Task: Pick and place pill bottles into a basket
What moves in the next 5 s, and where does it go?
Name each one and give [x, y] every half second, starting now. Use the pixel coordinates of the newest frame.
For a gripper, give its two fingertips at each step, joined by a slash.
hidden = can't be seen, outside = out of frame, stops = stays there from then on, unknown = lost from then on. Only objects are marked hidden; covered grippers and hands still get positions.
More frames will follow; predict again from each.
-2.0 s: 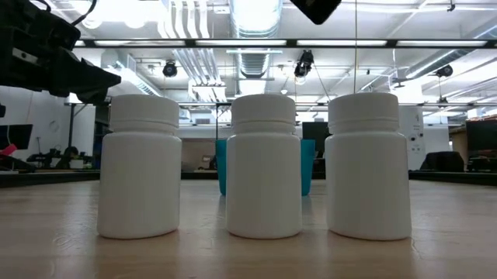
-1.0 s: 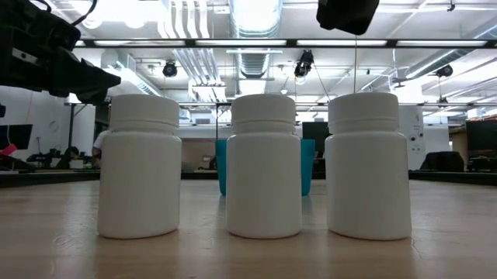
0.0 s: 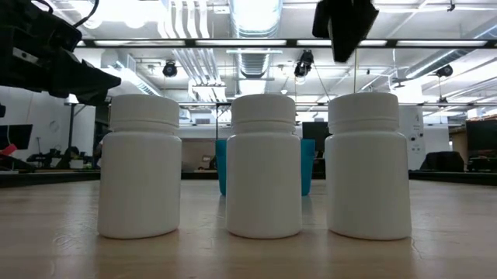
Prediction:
white pill bottle: [367, 167] [367, 167] [367, 167] [367, 167] [367, 167] [364, 165] [361, 163] [342, 111] [310, 24] [298, 10] [291, 31]
robot's right gripper: [358, 12]/[340, 63] [362, 51]/[332, 90] [381, 40]/[339, 84] [386, 90]/[342, 118] [375, 106]/[331, 131] [379, 129]/[334, 149] [371, 141]/[340, 153] [363, 132]/[342, 140] [313, 5]/[308, 21] outside/[299, 4] [292, 20]/[292, 29]

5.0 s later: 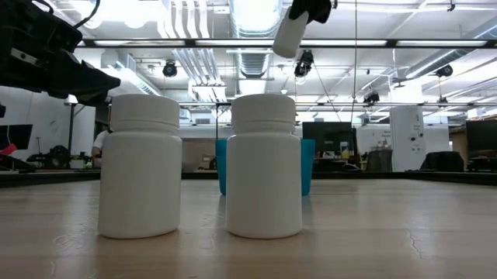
white pill bottle: [291, 31] [294, 20] [286, 47] [280, 84] [275, 100] [283, 100] [285, 107] [287, 116] [289, 126] hidden hidden
robot's right gripper: [292, 20]/[292, 29] [295, 11]/[295, 21] [286, 38]/[286, 46] [278, 80]/[278, 86] [274, 93]/[274, 98] [281, 91]/[280, 97] [279, 98]/[279, 104] [281, 112]/[281, 118] [283, 121]/[283, 127] [279, 131]/[279, 137] [280, 137]/[280, 142]

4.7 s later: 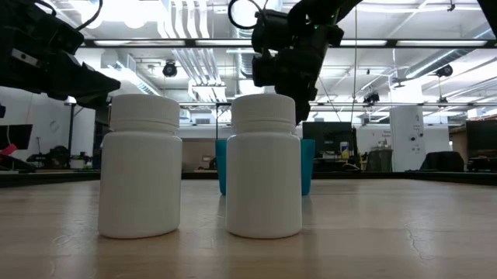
robot's right gripper: [277, 135]/[278, 140] [280, 137]/[280, 142] [276, 143]/[276, 148] [278, 148]/[278, 152] [279, 152]/[280, 154] [277, 151]/[278, 154] [276, 151]/[278, 155] [276, 150]/[277, 154] [272, 140]/[274, 145] [274, 147]/[275, 151] [275, 155]/[276, 159]

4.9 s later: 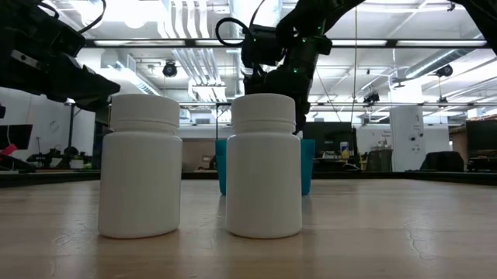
robot's left gripper: [115, 96]/[114, 96] [115, 96]/[114, 96] [115, 96]/[114, 96] [115, 96]/[114, 95] [115, 96]/[114, 95] [115, 96]/[114, 95] [115, 96]/[114, 95] [113, 88]/[112, 88] [112, 82]/[111, 82] stops
robot's right gripper: [275, 155]/[276, 158] [276, 156]/[278, 160] [276, 155]/[278, 160] [276, 155]/[277, 160] [275, 156]/[276, 160] [277, 151]/[281, 158] [276, 109]/[280, 122] [291, 35]/[285, 61] [288, 23]/[285, 32] [323, 11]/[323, 11] [331, 43]/[331, 43]

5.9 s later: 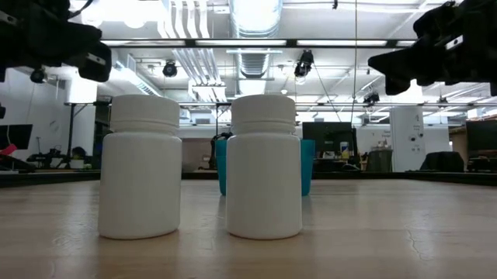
robot's left gripper: [99, 39]/[98, 38] [110, 33]/[109, 32] [137, 13]/[136, 12] outside outside outside [189, 72]/[153, 52] [181, 52]/[124, 25] [179, 79]/[115, 56] [190, 100]/[120, 80] [185, 132]/[115, 120]
robot's right gripper: [367, 62]/[367, 62] [374, 65]/[374, 65] [381, 66]/[381, 66] [388, 68]/[388, 68] [388, 68]/[388, 68] [389, 70]/[388, 70] [389, 74]/[389, 74] stops

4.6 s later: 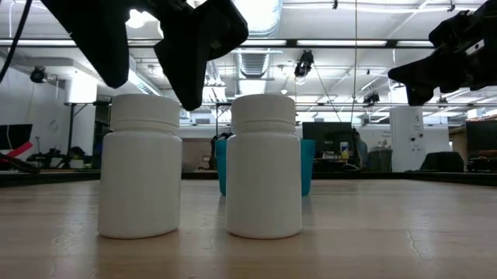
white pill bottle: [141, 167] [141, 167] [141, 165] [154, 133] [218, 60] [243, 60] hidden hidden hidden hidden hidden
robot's left gripper: [189, 103]/[120, 84] [190, 128]/[121, 115] [180, 140]/[127, 134] [175, 136]/[135, 130] [236, 10]/[221, 2] [253, 66]/[245, 62] [253, 107]/[246, 105] [251, 122]/[244, 120] [251, 148]/[242, 147] [255, 148]/[247, 147] [256, 148]/[247, 147]
robot's right gripper: [389, 74]/[389, 74] [388, 77]/[388, 77] [388, 77]/[388, 77] [388, 77]/[388, 77] [388, 78]/[388, 78] [388, 79]/[388, 79] [388, 79]/[388, 79] [387, 87]/[387, 87] stops

